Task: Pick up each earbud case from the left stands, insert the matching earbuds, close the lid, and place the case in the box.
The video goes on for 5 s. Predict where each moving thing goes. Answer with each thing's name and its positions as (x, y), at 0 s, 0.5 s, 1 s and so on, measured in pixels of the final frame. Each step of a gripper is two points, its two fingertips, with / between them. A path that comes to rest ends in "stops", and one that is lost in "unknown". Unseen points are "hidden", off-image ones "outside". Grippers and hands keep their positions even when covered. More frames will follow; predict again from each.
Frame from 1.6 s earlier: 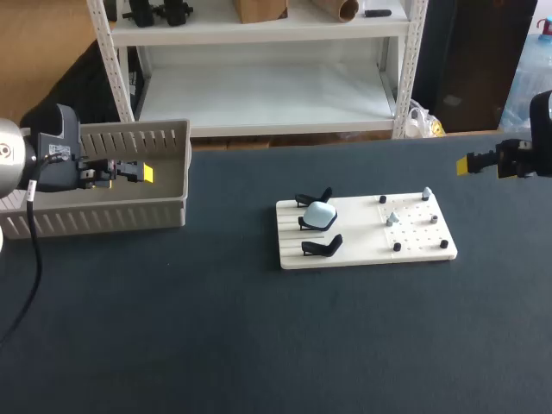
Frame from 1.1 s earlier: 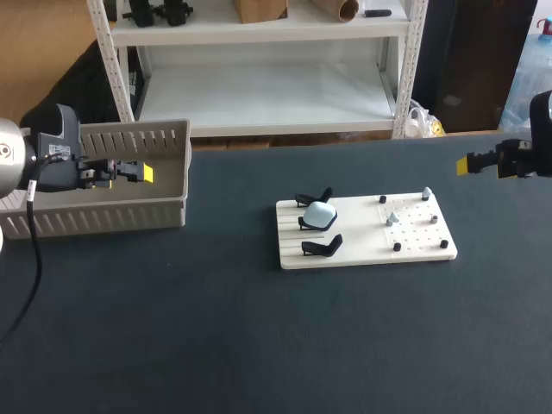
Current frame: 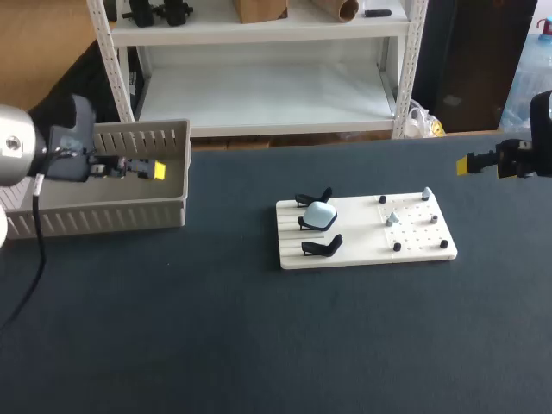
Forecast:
light blue earbud case: (319, 215) (319, 215) (319, 215) (319, 215) (319, 215) (319, 215) (319, 215) (319, 215) (320, 213) (322, 206) (322, 190)
robot's left gripper: (122, 174)/(160, 174) (186, 143)/(212, 162) (250, 152)/(260, 185) (275, 174)/(278, 208) (288, 190)/(291, 222) (300, 202)/(301, 222) (305, 206)/(306, 223) (312, 207)/(313, 223) (316, 208)/(317, 220) (317, 206)/(318, 215) (320, 188)/(320, 197)

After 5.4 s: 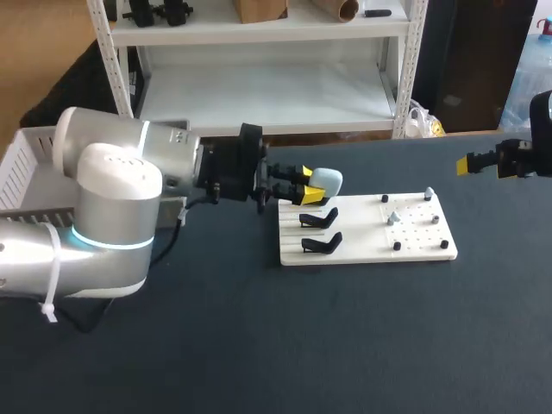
light blue earbud case: (325, 183) (333, 183) (341, 183) (347, 191) (341, 196) stops
robot's left gripper: (322, 183)/(323, 192) (321, 183)/(322, 193) (337, 182)/(338, 192) (344, 190)/(345, 201) (339, 195)/(340, 205) stops
robot's right gripper: (461, 169)/(498, 173) (461, 169)/(498, 173) (461, 169)/(498, 173) (455, 187)/(491, 186) (415, 208)/(449, 197) (383, 218)/(417, 206) (354, 217)/(389, 206) (346, 209)/(383, 202) (345, 206)/(381, 200) (344, 203)/(381, 198) (344, 189)/(382, 185)

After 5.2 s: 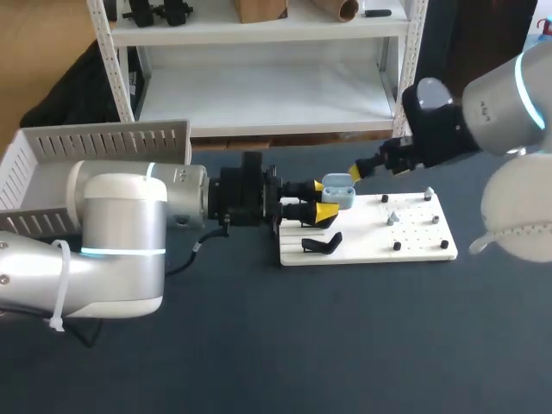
robot's right gripper: (353, 178)/(390, 172) (415, 178)/(455, 165) (421, 191)/(463, 173) (421, 195)/(450, 180) (424, 194)/(444, 185) (427, 195)/(443, 187) (426, 197)/(440, 190) (427, 198)/(439, 192) (430, 197)/(437, 193) (432, 191)/(440, 188) (435, 177)/(443, 174)

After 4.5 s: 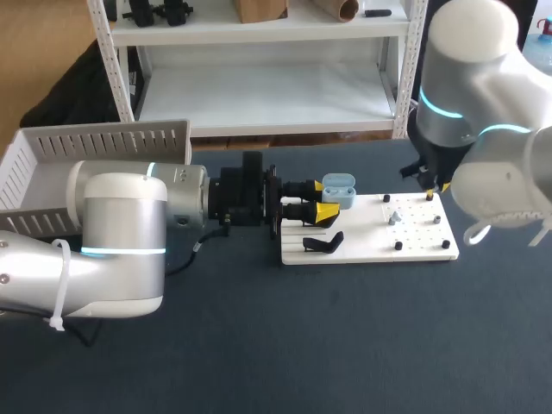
light blue earbud: (436, 188) (425, 188) (414, 187) (394, 185) (375, 184) (360, 186) (354, 185) (349, 183) (345, 185) stops
robot's right gripper: (432, 191)/(440, 188) (435, 177)/(443, 174) (410, 190)/(419, 185) (379, 187)/(389, 182) (367, 186)/(378, 183) (357, 187)/(367, 187) (356, 185)/(367, 186) (350, 182)/(360, 185) (346, 184)/(356, 186) stops

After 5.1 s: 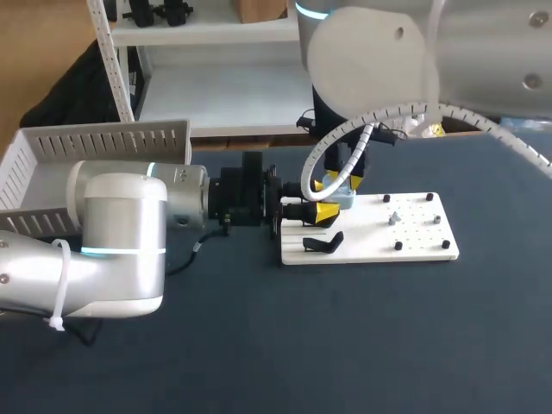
robot's right gripper: (345, 185)/(355, 187) (346, 187)/(355, 189) (339, 186)/(355, 190) (353, 165)/(371, 170) (408, 151)/(431, 159) (412, 187)/(435, 197) (397, 209)/(419, 218) (390, 215)/(412, 225) (390, 216)/(406, 223) (392, 216)/(405, 223) (394, 218)/(402, 222)

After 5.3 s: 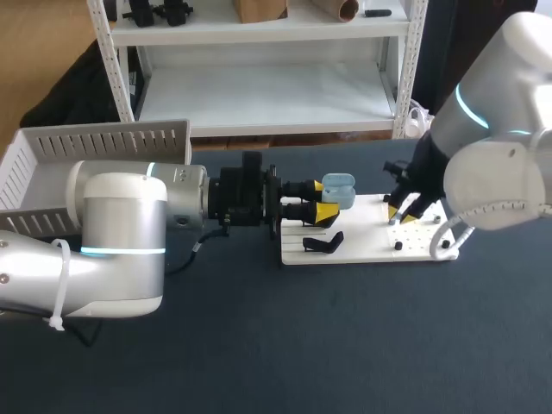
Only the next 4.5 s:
light blue earbud: (396, 217) (399, 199) (402, 180) (393, 173) (380, 174) (364, 176) (350, 180) (336, 183) (330, 182) (330, 182)
robot's right gripper: (394, 217)/(402, 221) (406, 201)/(414, 205) (407, 181)/(417, 184) (390, 173)/(400, 175) (381, 173)/(391, 175) (353, 178)/(363, 179) (333, 181)/(344, 182) (330, 187)/(340, 187) (325, 182)/(335, 183) (327, 183)/(337, 184)

